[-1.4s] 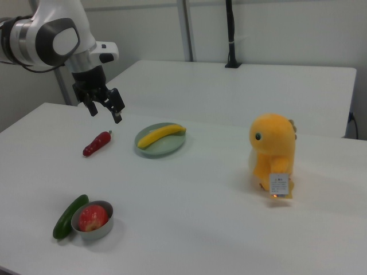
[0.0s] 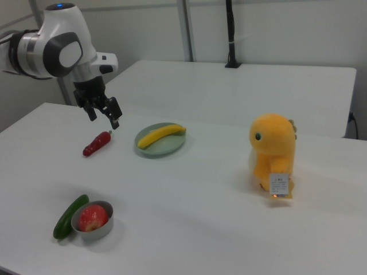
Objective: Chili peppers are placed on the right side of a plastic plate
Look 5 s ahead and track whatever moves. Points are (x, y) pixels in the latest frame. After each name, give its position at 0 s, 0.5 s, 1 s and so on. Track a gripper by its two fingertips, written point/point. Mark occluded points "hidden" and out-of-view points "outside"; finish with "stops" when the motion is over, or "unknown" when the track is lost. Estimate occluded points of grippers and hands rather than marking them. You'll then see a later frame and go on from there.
red chili pepper: (97, 144) (97, 144) (97, 144) (97, 144) (97, 143) (96, 141) (105, 130) (123, 122) (158, 136) (189, 149) (189, 149)
gripper: (116, 127)/(96, 119) (120, 128)/(100, 121) (108, 131)/(91, 122) (104, 147)/(88, 138) (104, 148)/(89, 140) (99, 146)/(93, 144) (100, 133)/(94, 130) (131, 120)/(125, 119) (185, 131)/(178, 130) (193, 153)/(186, 153) (192, 149)/(181, 150)

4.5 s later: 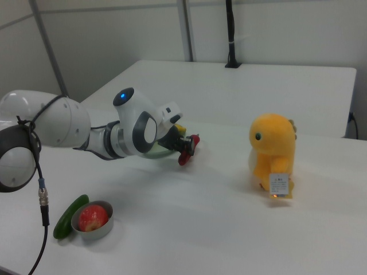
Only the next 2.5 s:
gripper: (193, 153)/(186, 153) (192, 150)/(182, 150) (194, 142)/(174, 144) (181, 129)/(160, 131) (116, 117)/(94, 112) (123, 120)/(101, 112)

